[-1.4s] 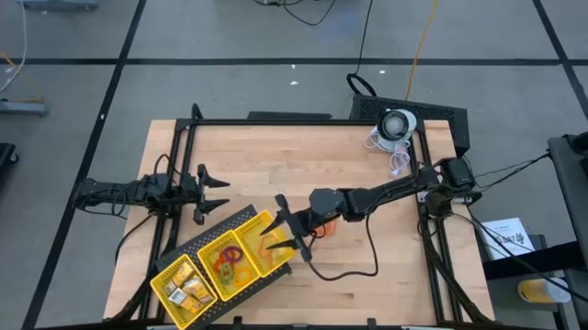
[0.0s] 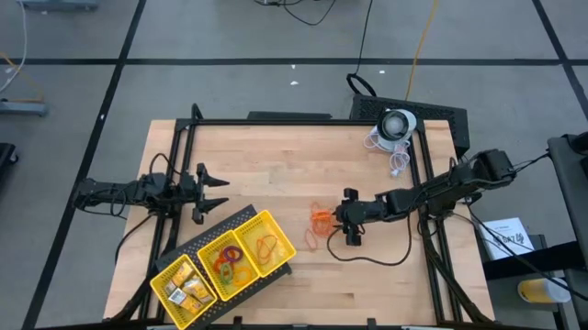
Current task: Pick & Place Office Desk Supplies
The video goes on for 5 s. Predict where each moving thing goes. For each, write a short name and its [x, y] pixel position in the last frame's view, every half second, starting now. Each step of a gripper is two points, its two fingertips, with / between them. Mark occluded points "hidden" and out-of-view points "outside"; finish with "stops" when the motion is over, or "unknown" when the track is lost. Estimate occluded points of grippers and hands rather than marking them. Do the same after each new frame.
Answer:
orange rubber band: [324, 221] [325, 218] [326, 216] [321, 204] [307, 182] [297, 174] [294, 174] [293, 174] [279, 193] [254, 232] [264, 243]
robot's left gripper: [229, 184]/[228, 200] [226, 180]/[225, 195] [225, 179]/[224, 194] [223, 169]/[221, 183] [249, 162]/[253, 178] [288, 164]/[291, 182] [296, 165]/[300, 183] [298, 173]/[298, 174] [284, 177]/[284, 178] [254, 236]/[253, 238] [265, 237]/[263, 242]
robot's right gripper: [333, 225]/[333, 215] [333, 229]/[333, 221] [333, 222]/[333, 222] [320, 204]/[320, 204] [307, 180]/[307, 180] [294, 171]/[294, 171] [293, 178]/[293, 178] [293, 185]/[293, 184] [314, 182]/[315, 166] [331, 182]/[332, 168] [332, 182]/[332, 169]

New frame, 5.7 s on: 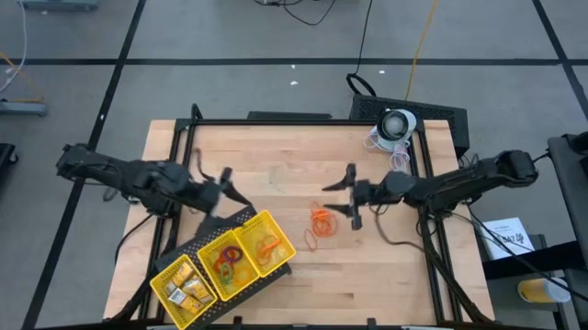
robot's left gripper: [252, 205]/[245, 225] [242, 181]/[240, 200] [242, 180]/[241, 199] [242, 180]/[241, 199] [242, 181]/[241, 200] [242, 181]/[241, 200] [242, 181]/[241, 200] [242, 181]/[241, 200] [242, 181]/[241, 200] [245, 183]/[244, 202] [247, 183]/[247, 202]
robot's right gripper: [323, 204]/[322, 190] [314, 236]/[312, 224] [326, 242]/[323, 230] [325, 238]/[324, 234] [323, 235]/[323, 235] [323, 235]/[323, 233] [324, 238]/[323, 231] [324, 238]/[323, 233] [323, 237]/[323, 237] [323, 234]/[323, 234] [324, 234]/[324, 230]

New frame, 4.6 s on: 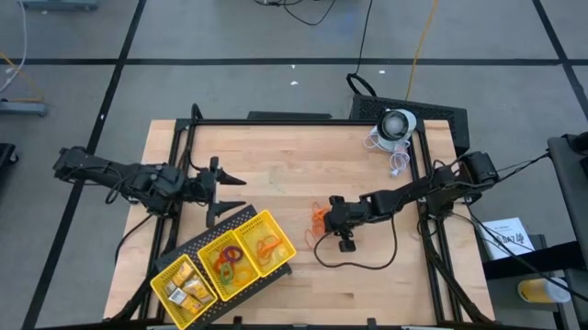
orange rubber band: [322, 225] [322, 225] [322, 225] [322, 226] [321, 227] [319, 228] [317, 229] [316, 230] [312, 224] [298, 207] [301, 199]
robot's left gripper: [246, 184]/[246, 202] [247, 183]/[247, 202] [247, 183]/[247, 202] [247, 183]/[247, 202] [247, 183]/[247, 202] [247, 183]/[247, 202] [247, 183]/[247, 202] [247, 183]/[247, 202] [247, 183]/[247, 202] [257, 176]/[258, 196] [286, 181]/[286, 200]
robot's right gripper: [326, 232]/[326, 232] [325, 236]/[324, 229] [323, 242]/[322, 235] [324, 242]/[323, 239] [320, 245]/[319, 239] [318, 247]/[316, 241] [317, 245]/[317, 243] [316, 244]/[316, 244] [313, 233]/[313, 233] [297, 212]/[297, 212] [300, 205]/[300, 205]

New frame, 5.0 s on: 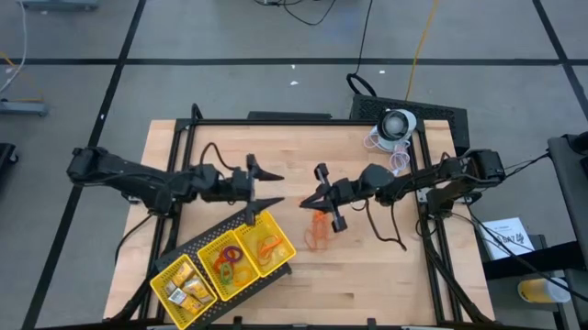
orange rubber band: [301, 199] [300, 196] [299, 194] [298, 192] [294, 192] [273, 212] [261, 229] [260, 237] [261, 243] [266, 241] [264, 237]
robot's left gripper: [284, 180]/[284, 199] [300, 179]/[300, 198] [301, 186]/[300, 201] [301, 184]/[301, 184] [294, 183]/[294, 183] [271, 204]/[271, 204] [264, 234]/[263, 235] [267, 223]/[263, 237] [264, 214]/[261, 233] [258, 214]/[256, 233] [241, 203]/[235, 224]
robot's right gripper: [300, 205]/[300, 205] [296, 200]/[296, 200] [296, 200]/[296, 200] [294, 203]/[294, 203] [299, 214]/[294, 202] [314, 211]/[308, 194] [316, 211]/[310, 194] [315, 211]/[310, 195] [315, 211]/[310, 194] [315, 211]/[310, 194] [324, 211]/[321, 196]

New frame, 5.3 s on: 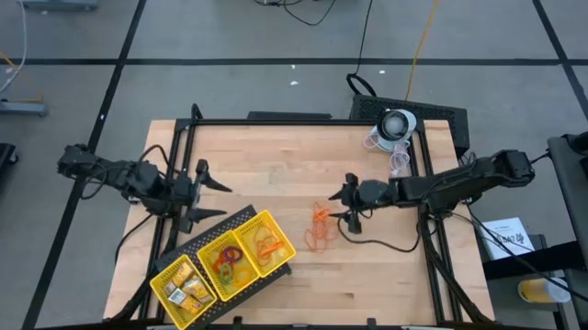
orange rubber band: [329, 230] [329, 230] [329, 229] [331, 221] [326, 212] [318, 203] [308, 197] [299, 193] [299, 192] [300, 193] [293, 196]
robot's left gripper: [234, 192]/[229, 212] [238, 179]/[238, 198] [241, 181]/[241, 200] [241, 181]/[241, 199] [244, 177]/[244, 196] [267, 182]/[267, 201] [291, 190]/[289, 208] [300, 194]/[297, 212] [300, 196]/[297, 211] [299, 195]/[299, 196] [295, 207]/[295, 207]
robot's right gripper: [329, 215]/[329, 201] [332, 230]/[332, 216] [334, 226]/[334, 221] [336, 220]/[336, 219] [324, 204]/[324, 204] [318, 193]/[318, 193] [300, 187]/[300, 187] [296, 182]/[296, 182] [295, 183]/[295, 183] [295, 186]/[295, 186] [317, 195]/[315, 184]

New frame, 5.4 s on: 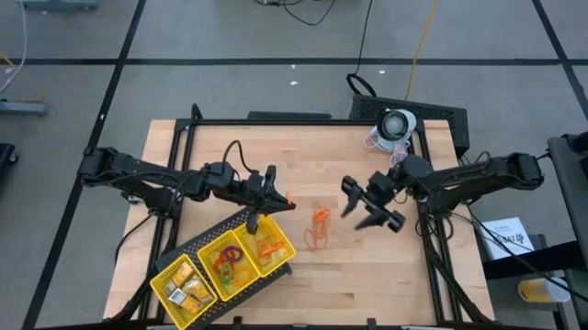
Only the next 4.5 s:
orange rubber band: [288, 198] [294, 203] [267, 235] [266, 235] [264, 236] [263, 234] [261, 234] [257, 230] [254, 227] [257, 237]
robot's left gripper: [295, 207]/[295, 207] [295, 209]/[294, 209] [267, 239]/[266, 240] [260, 248]/[257, 252] [262, 242]/[253, 255] [260, 239]/[254, 253] [259, 241]/[252, 255] [254, 233]/[247, 248] [251, 231]/[246, 247] [254, 238]/[249, 254]
robot's right gripper: [354, 227]/[342, 217] [382, 256]/[367, 249] [376, 255]/[362, 248] [374, 255]/[360, 248] [374, 255]/[360, 248] [374, 255]/[360, 248] [373, 255]/[360, 248] [373, 255]/[360, 248] [370, 253]/[356, 245] [369, 254]/[356, 246]

